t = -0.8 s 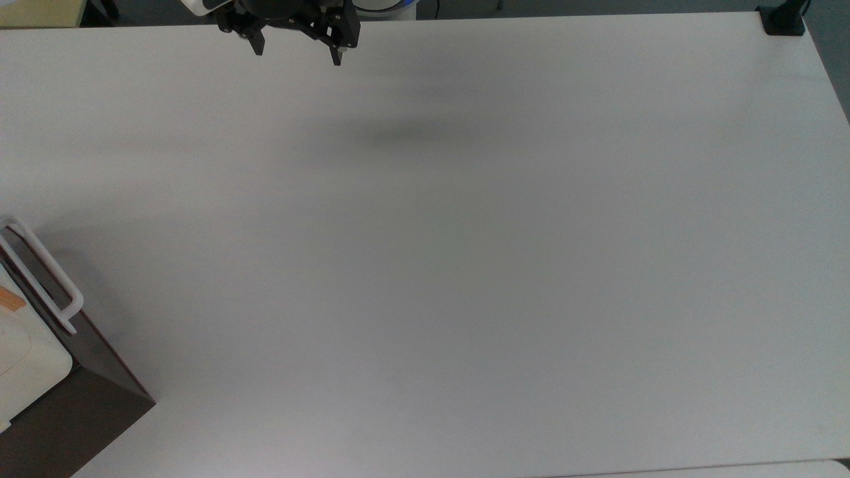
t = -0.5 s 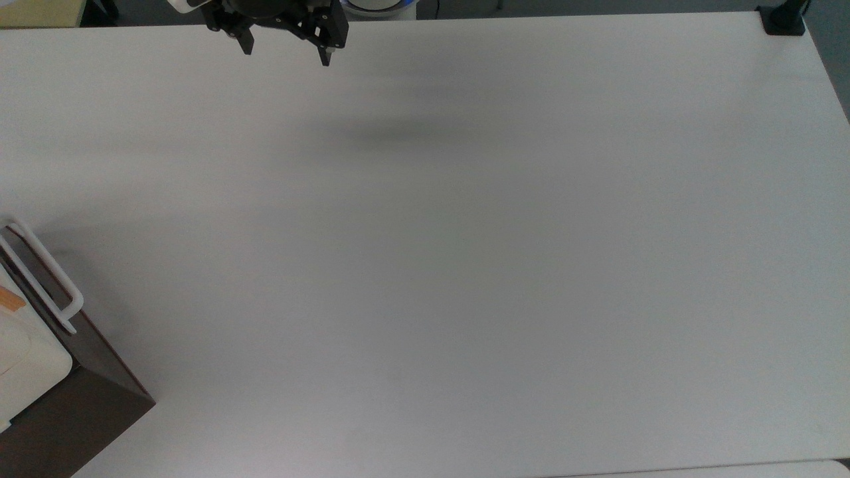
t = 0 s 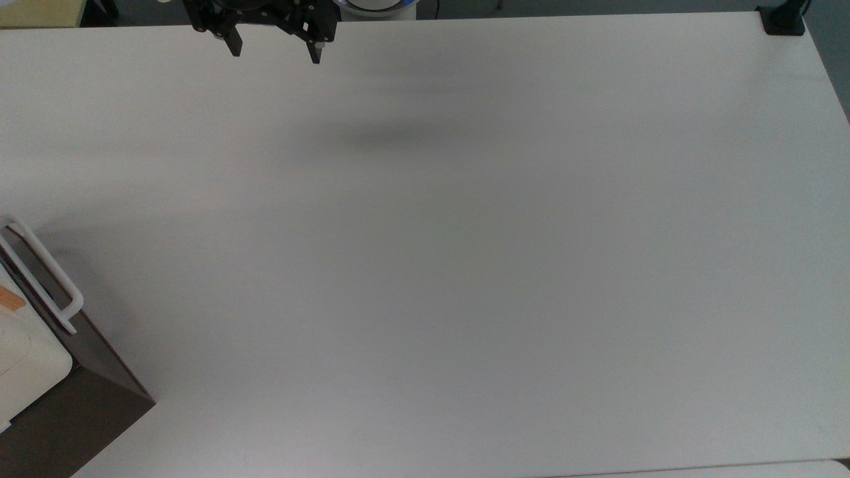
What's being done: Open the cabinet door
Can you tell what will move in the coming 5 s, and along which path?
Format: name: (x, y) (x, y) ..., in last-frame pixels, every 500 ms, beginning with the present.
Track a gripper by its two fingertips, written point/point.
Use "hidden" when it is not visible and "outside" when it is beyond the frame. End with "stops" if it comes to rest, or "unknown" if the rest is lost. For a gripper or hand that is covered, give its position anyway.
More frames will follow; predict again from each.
gripper: (242, 51)/(314, 57) (245, 52)/(318, 57) (192, 102)/(264, 119) (94, 161)/(153, 190) (14, 217)/(61, 252) outside/(5, 255) outside outside outside outside/(6, 298) outside

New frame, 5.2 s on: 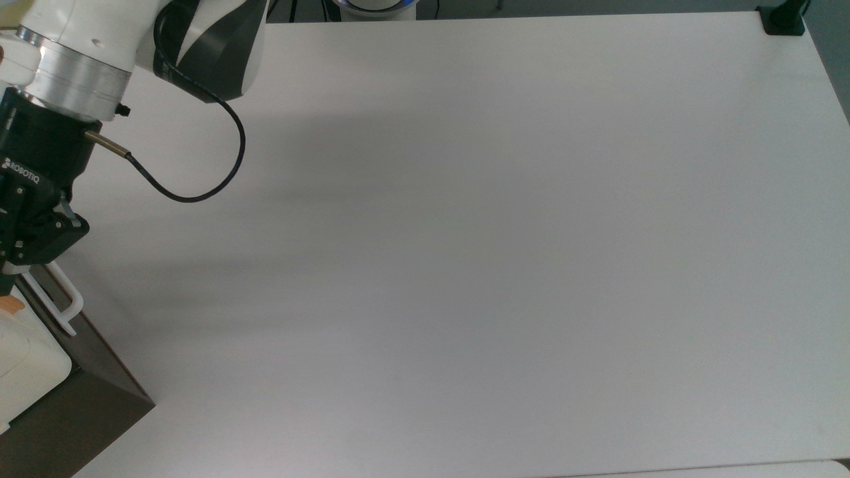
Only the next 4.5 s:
cream cabinet door with orange handle: (8, 304) (8, 304) (10, 302) (17, 285) (25, 259) (35, 214) (56, 124) (58, 126) (57, 134) (58, 126)
gripper: outside outside outside (11, 271)/(23, 277) (34, 254)/(58, 268) (70, 217)/(96, 229) (113, 121)/(149, 129) (143, 67)/(213, 75) (162, 26)/(232, 31) (173, 6)/(244, 11)

